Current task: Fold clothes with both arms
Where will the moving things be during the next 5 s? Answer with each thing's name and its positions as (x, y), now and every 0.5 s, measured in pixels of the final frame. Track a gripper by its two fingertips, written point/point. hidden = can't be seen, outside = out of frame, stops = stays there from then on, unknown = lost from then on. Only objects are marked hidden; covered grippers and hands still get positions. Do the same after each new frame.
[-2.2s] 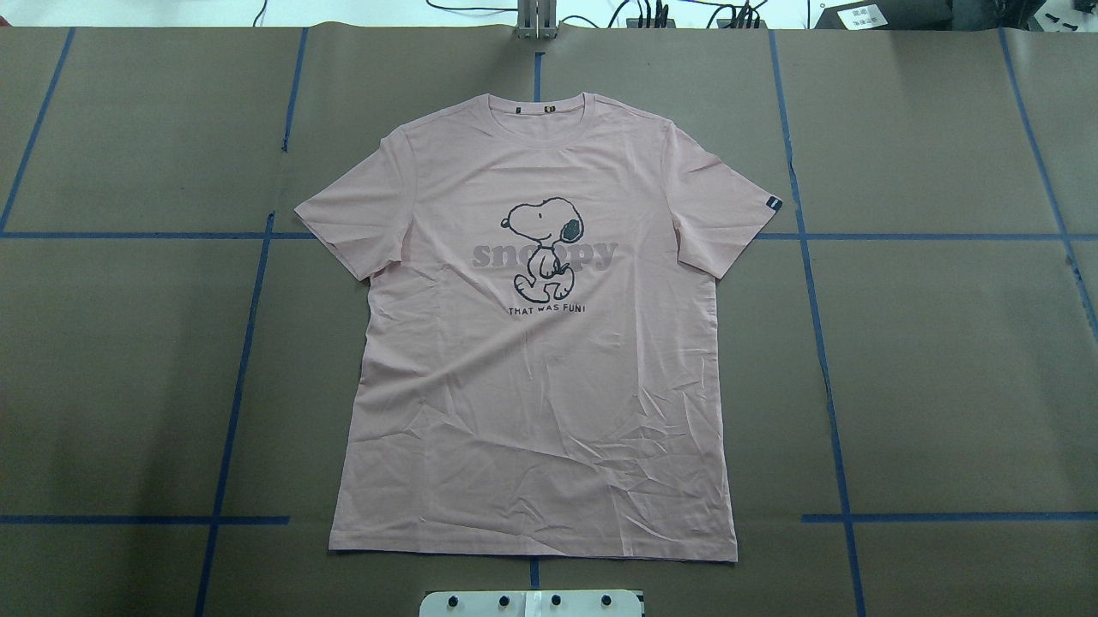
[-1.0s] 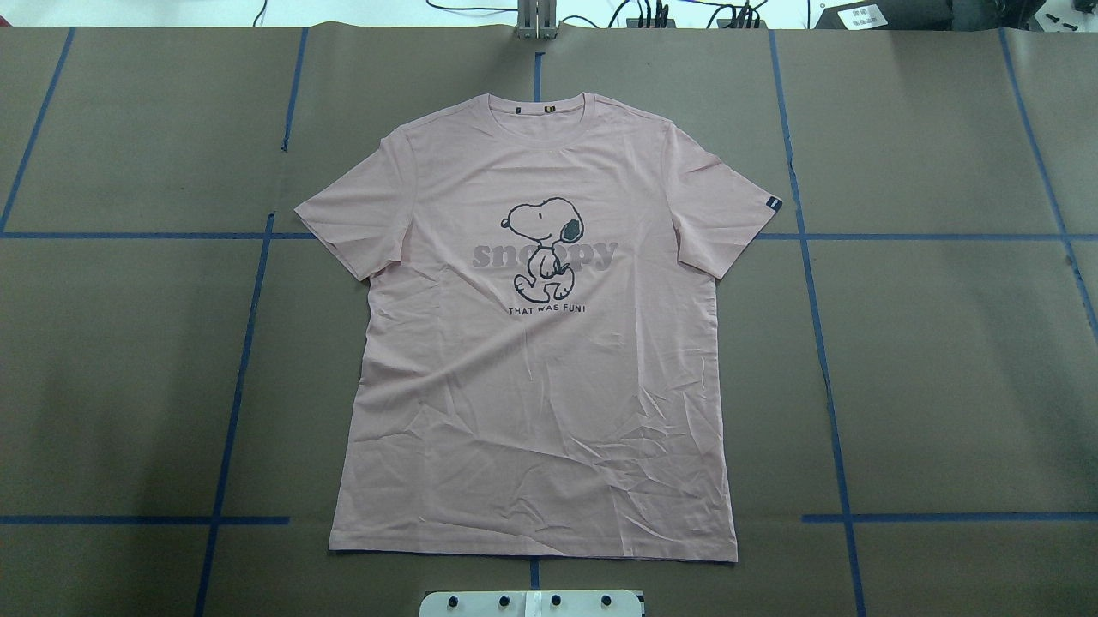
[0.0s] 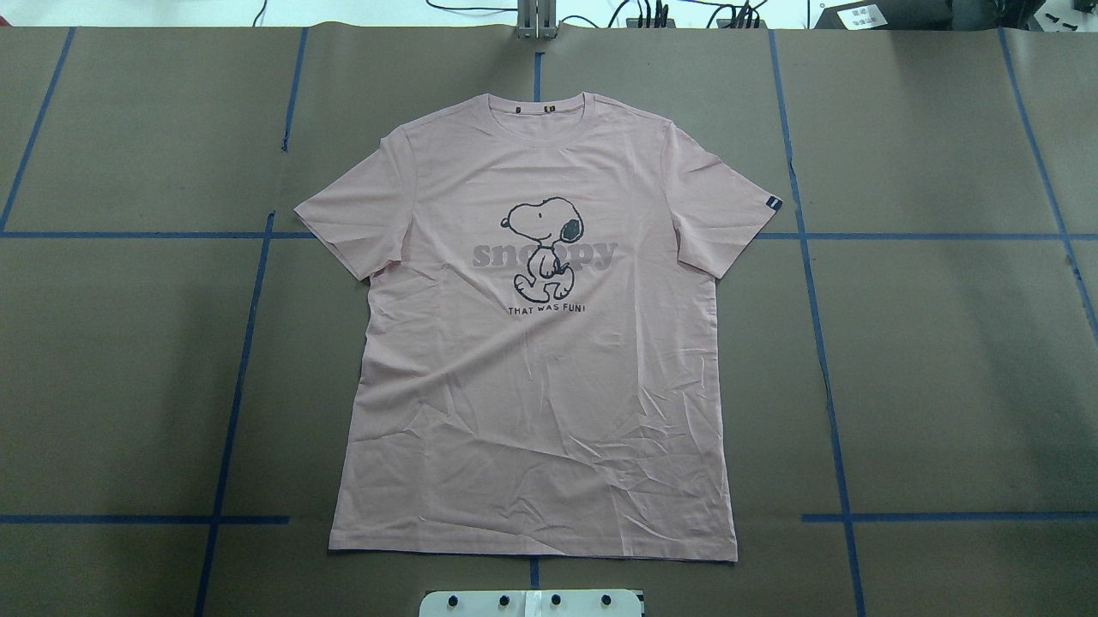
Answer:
robot's right gripper: outside (929, 98)/(990, 99) (766, 145)/(809, 147) (743, 176)/(779, 176) (752, 190)/(785, 190) (756, 196)/(789, 196) (758, 199)/(787, 199) (768, 198)/(770, 198) (739, 173)/(740, 173) (660, 171)/(661, 172) (621, 174)/(639, 175)

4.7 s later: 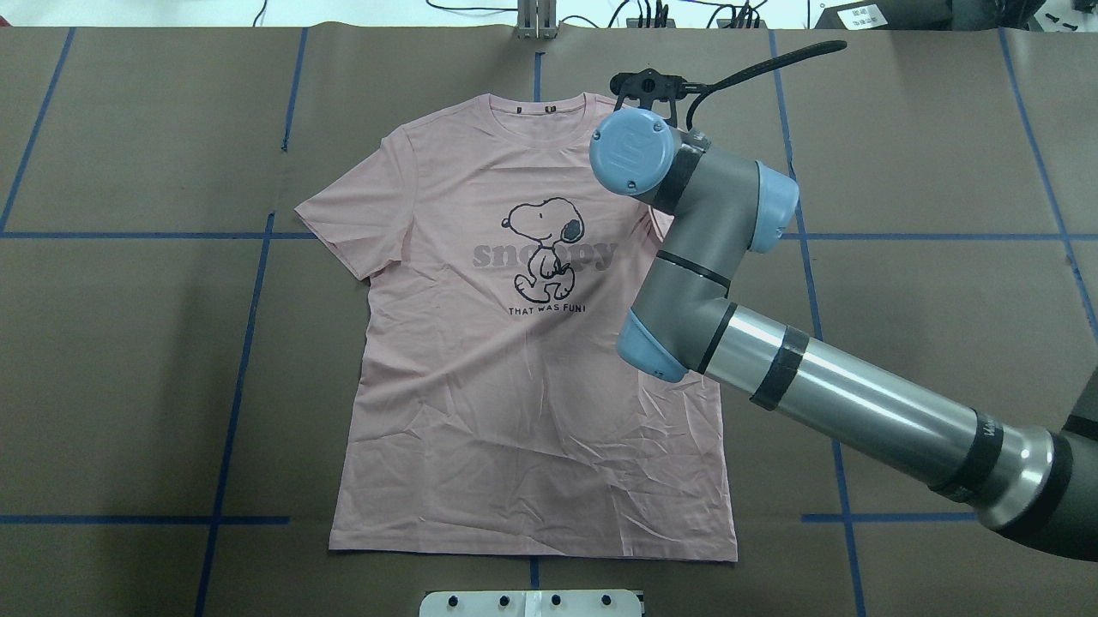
robot's left gripper: outside outside outside (74, 97)/(122, 117) (202, 127)/(237, 131) (275, 166)/(309, 167) (290, 191)/(320, 193) (300, 204)/(324, 206) (315, 209)/(320, 210) (338, 198)/(338, 198) (402, 190)/(403, 190)
robot's right gripper: (646, 173)/(647, 173) (611, 169)/(639, 170) (625, 125)/(691, 122) (809, 66)/(882, 54) (1015, 87)/(1080, 67) (1061, 111)/outside stops

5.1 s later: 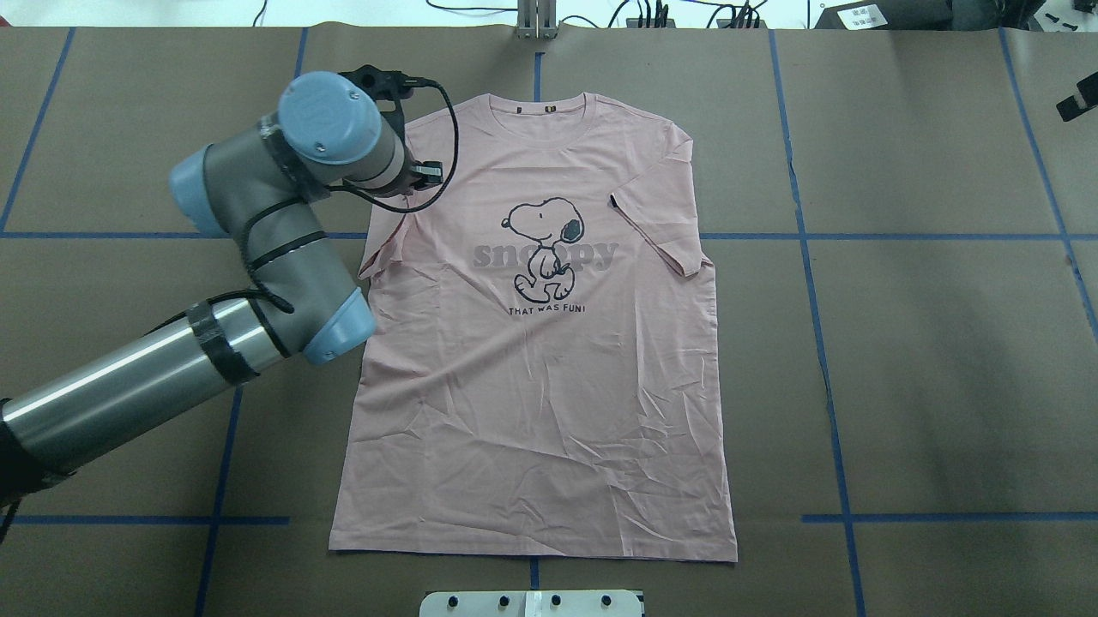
robot's left gripper: (412, 188)/(412, 188) (442, 185)/(454, 186) (406, 189)/(465, 196) (370, 213)/(435, 223) (352, 285)/(419, 291) (341, 404)/(409, 408) (330, 507)/(392, 506) (329, 523)/(377, 521) (325, 528)/(361, 526) (328, 530)/(355, 528) (345, 530)/(345, 530)
robot's right gripper: (1062, 113)/outside (1060, 112)/outside (1033, 109)/outside (907, 194)/(982, 191) (776, 329)/(856, 335) (713, 438)/(792, 446) (685, 499)/(762, 506) (682, 515)/(758, 522) stops

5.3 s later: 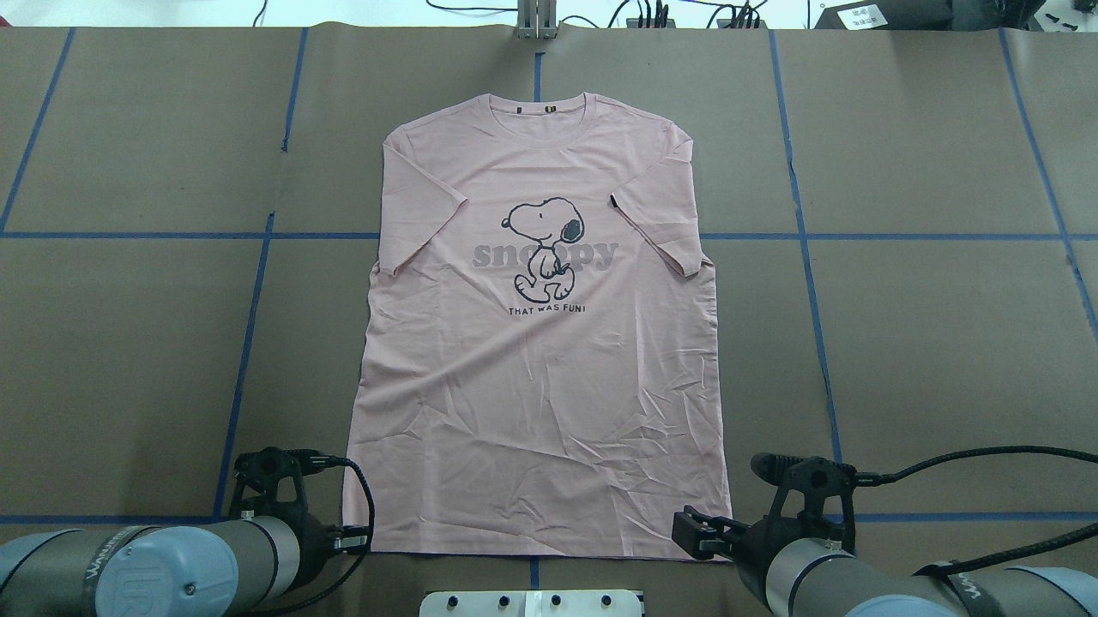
pink Snoopy T-shirt: (537, 334) (537, 334) (537, 334) (537, 334) (537, 334) (537, 334) (542, 344) (542, 382) (531, 389) (523, 327) (520, 310)
robot's left gripper: (348, 531)/(349, 531) (356, 532)/(357, 532) (357, 532)/(358, 532) (357, 532)/(358, 532) (357, 532)/(358, 532) (357, 532)/(358, 532) (362, 536)/(363, 536) (319, 585)/(320, 585) (298, 477)/(300, 478) (324, 279)/(325, 279) (332, 207)/(333, 207)
robot's right gripper: (687, 515)/(760, 524) (701, 522)/(756, 534) (709, 533)/(747, 543) (714, 539)/(744, 547) (717, 538)/(745, 545) (725, 547)/(728, 548) (728, 546)/(729, 547) (780, 548)/(782, 548) (819, 499)/(821, 499) (705, 325)/(707, 325) (669, 212)/(670, 213)

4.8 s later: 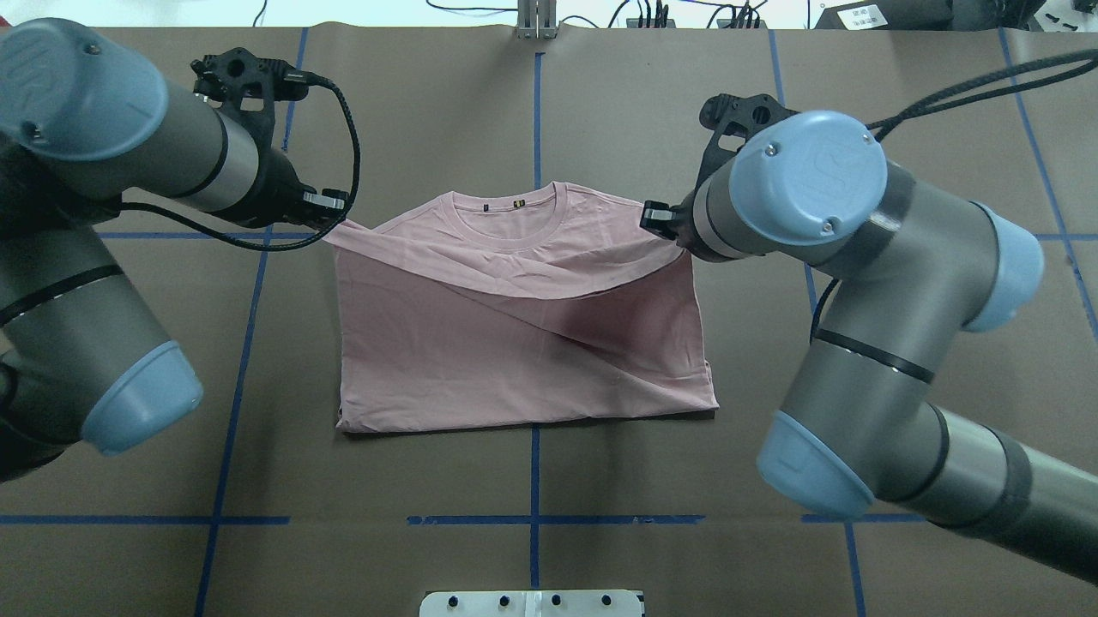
robot's left gripper: (327, 224)/(328, 224) (340, 197)/(341, 197) (341, 202)/(342, 202) (342, 212)/(343, 212) (329, 206)/(367, 211) (283, 257)/(344, 267) (301, 372)/(359, 373) (320, 406)/(366, 406) (344, 417)/(376, 417) stops
robot's right gripper: (682, 244)/(684, 244) (653, 190)/(654, 191) (659, 183)/(660, 183) (667, 186)/(668, 186) (650, 177)/(686, 180) (656, 183)/(718, 186) stops

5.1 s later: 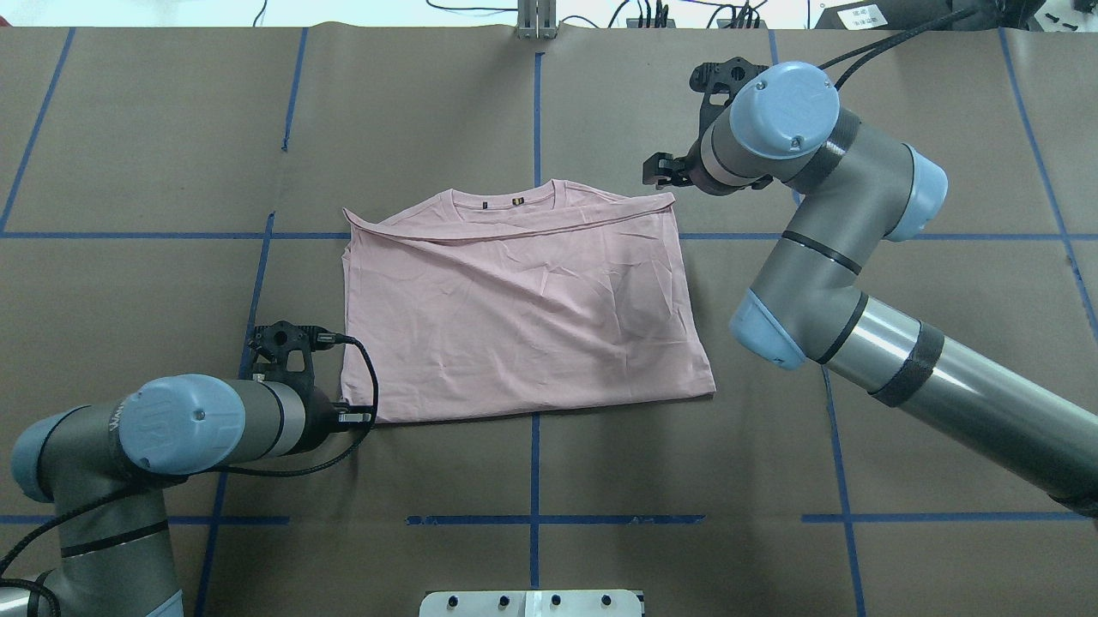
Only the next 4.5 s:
pink Snoopy T-shirt: (522, 305) (522, 305) (522, 302) (494, 290) (463, 262) (428, 224) (422, 216) stops
robot's left gripper: (343, 414)/(368, 415) (344, 415)/(365, 416) (350, 406)/(351, 406) (297, 315)/(298, 316) (283, 180)/(283, 180) (294, 95)/(295, 95) (270, 79)/(306, 90) (256, 74)/(311, 92) stops
robot's right gripper: (660, 184)/(722, 187) (660, 185)/(722, 187) (660, 185)/(722, 187) (659, 184)/(721, 187) (660, 184)/(722, 187) (659, 183)/(721, 186) (626, 178)/(686, 186) (538, 190)/(586, 202) (520, 222)/(549, 228) (526, 236)/(548, 240)

